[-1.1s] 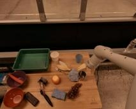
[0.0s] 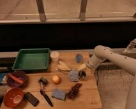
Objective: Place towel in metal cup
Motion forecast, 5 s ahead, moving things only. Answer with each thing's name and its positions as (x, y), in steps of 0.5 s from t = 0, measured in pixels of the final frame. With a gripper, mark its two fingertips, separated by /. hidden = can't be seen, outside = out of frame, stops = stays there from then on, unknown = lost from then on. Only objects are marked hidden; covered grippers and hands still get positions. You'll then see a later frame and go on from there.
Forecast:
blue-gray towel: (74, 75) (74, 75) (74, 75) (74, 75) (74, 75) (74, 75) (74, 76) (74, 76) (73, 75) (72, 72) (79, 69)
robot's right gripper: (78, 71)/(89, 72) (78, 71)/(89, 72) (78, 71)/(89, 72) (73, 69)/(84, 67) (66, 69)/(76, 65) (67, 72)/(78, 67) (69, 73)/(79, 70) (73, 74)/(76, 73) (73, 73)/(74, 73) (71, 68)/(72, 68) (77, 63)/(78, 63)

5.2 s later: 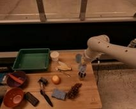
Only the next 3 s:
blue-gray towel: (82, 68) (83, 72) (82, 74) (82, 75) (82, 75) (81, 75) (80, 76)
robot's right gripper: (82, 64)/(83, 64) (84, 67)/(85, 67) (83, 69)/(83, 69) (82, 71)/(82, 71) (78, 73)/(84, 72) (75, 71)/(88, 70) (76, 71)/(89, 71)

